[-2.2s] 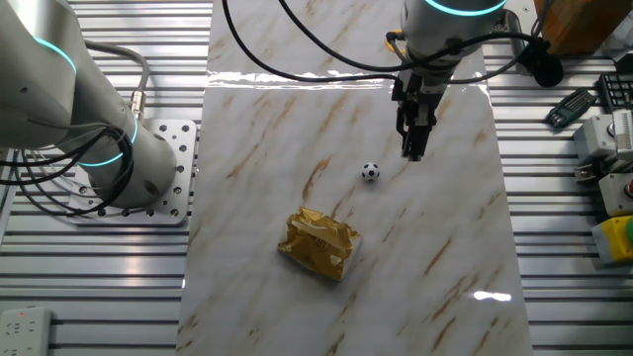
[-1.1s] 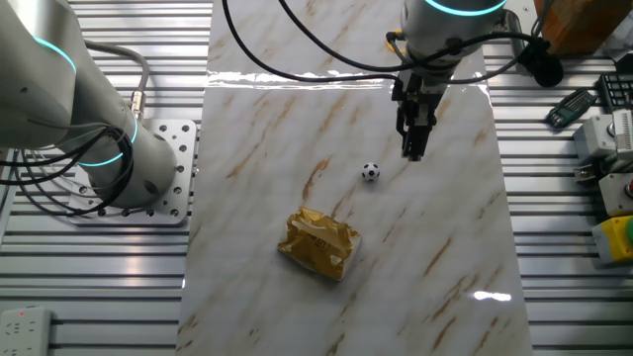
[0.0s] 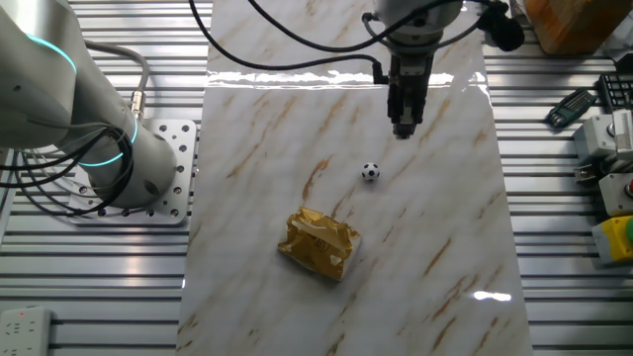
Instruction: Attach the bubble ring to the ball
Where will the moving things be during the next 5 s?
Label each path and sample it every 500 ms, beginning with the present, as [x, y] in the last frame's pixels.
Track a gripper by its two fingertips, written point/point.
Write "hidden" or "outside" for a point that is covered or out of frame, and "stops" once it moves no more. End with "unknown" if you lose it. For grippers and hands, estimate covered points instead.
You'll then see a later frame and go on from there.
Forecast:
gripper: [402, 115]/[402, 139] [401, 127]/[401, 127] [398, 123]/[398, 123] [400, 123]/[400, 123] [400, 123]/[400, 123] [399, 122]/[399, 122] [399, 121]/[399, 121] [398, 121]/[398, 121] [399, 121]/[399, 121] [398, 122]/[398, 122] [403, 114]/[403, 114]

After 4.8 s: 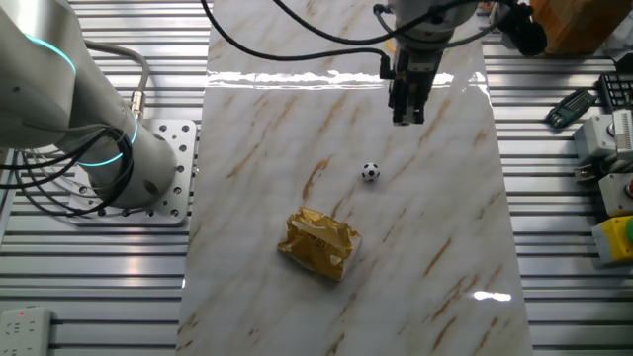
gripper: [399, 120]/[399, 120] [417, 94]/[417, 94] [438, 76]/[438, 76] [434, 68]/[434, 68] stops

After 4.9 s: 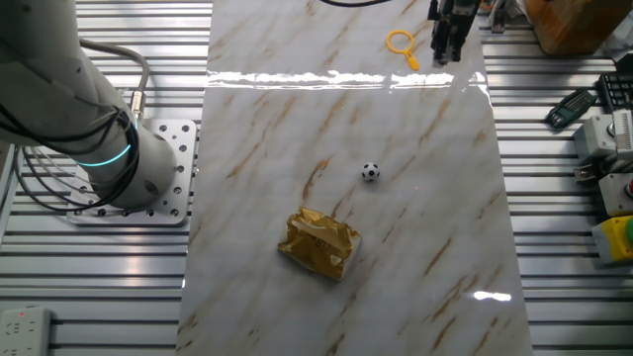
gripper: [437, 66]/[437, 66] [437, 59]/[437, 59] [424, 54]/[424, 54] [414, 54]/[414, 54] [417, 50]/[417, 50] stops

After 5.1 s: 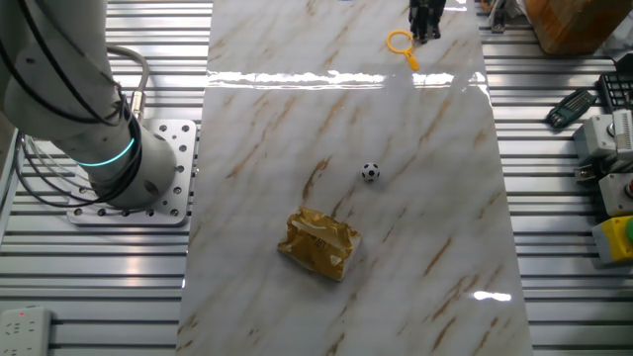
gripper: [416, 48]/[416, 48] [416, 47]/[416, 47] [415, 46]/[415, 46] [415, 46]/[415, 46] [411, 46]/[417, 46] [405, 47]/[414, 45] [400, 48]/[416, 44] [400, 49]/[416, 44] [401, 54]/[417, 49] [400, 56]/[416, 51] [405, 57]/[413, 54]

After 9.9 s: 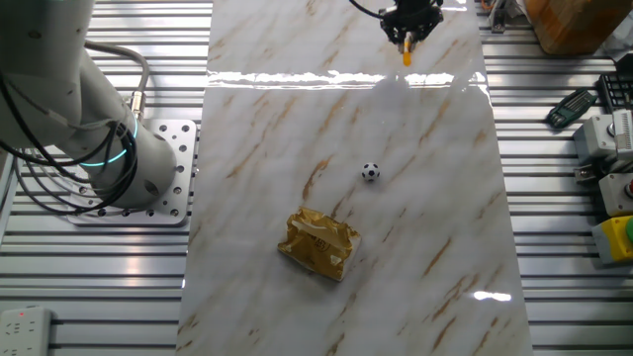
yellow bubble ring wand: [407, 44] [408, 44] [414, 47] [421, 50] [426, 52] [426, 52] [424, 53] [423, 53] [417, 68] [410, 87] [397, 107]
gripper: [403, 54]/[407, 54] [403, 54]/[408, 54] [409, 60]/[414, 61] [413, 61]/[418, 62] [420, 61]/[425, 63] [419, 61]/[424, 63] [419, 61]/[424, 63] [420, 61]/[424, 63] [415, 69]/[420, 71] [409, 91]/[414, 93] [393, 112]/[398, 114]

